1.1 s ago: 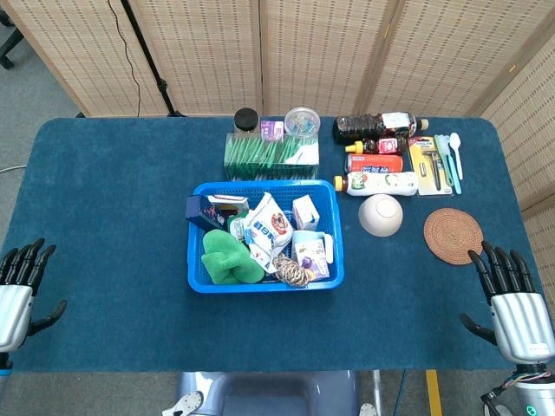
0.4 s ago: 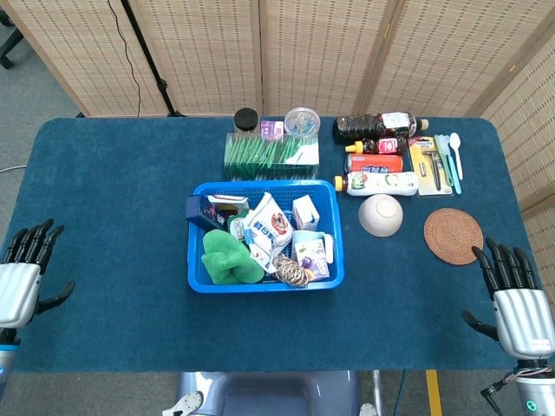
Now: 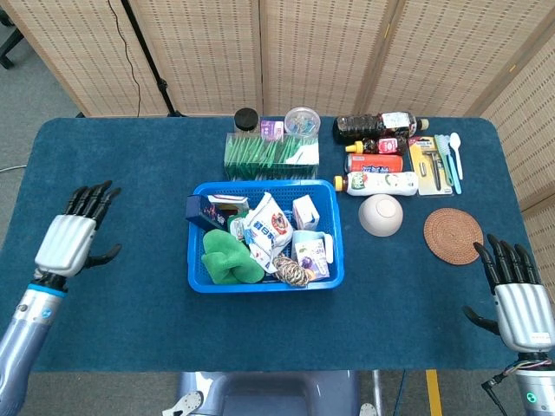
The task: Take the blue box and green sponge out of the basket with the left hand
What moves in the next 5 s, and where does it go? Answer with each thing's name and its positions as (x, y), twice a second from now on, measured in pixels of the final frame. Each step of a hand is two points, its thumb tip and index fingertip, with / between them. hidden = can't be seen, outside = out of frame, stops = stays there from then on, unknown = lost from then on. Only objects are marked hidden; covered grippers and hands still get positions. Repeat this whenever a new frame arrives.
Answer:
dark blue box: (206, 214) (206, 214) (207, 213) (201, 201) (168, 169) (146, 161) (161, 173) (145, 199) stops
left robot hand: (120, 246)/(120, 189) (180, 232)/(188, 179) (195, 224)/(205, 178) (190, 210)/(197, 177) (152, 180)/(153, 144) (129, 170)/(125, 136) (144, 180)/(140, 149) (147, 202)/(143, 155) (174, 244)/(189, 194) (203, 269)/(225, 223) (215, 266)/(230, 240)
right robot hand: (464, 308)/(475, 244) (466, 304)/(478, 240) (465, 303)/(476, 239) (464, 304)/(475, 239) (462, 305)/(472, 241) (459, 306)/(467, 242) (455, 307)/(461, 244) (456, 307)/(462, 243) (458, 307)/(466, 243) stops

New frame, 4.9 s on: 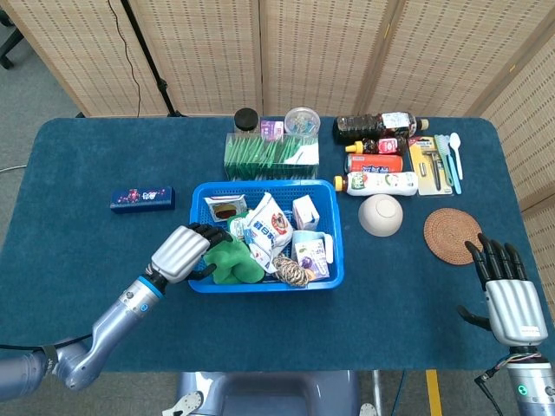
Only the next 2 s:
green sponge cloth: (231, 258) (232, 256) (220, 243) (150, 201) (140, 202)
left robot hand: (215, 266)/(232, 239) (215, 262)/(223, 249) (199, 238)/(204, 225) (128, 197)/(129, 181) (117, 190)/(122, 176)

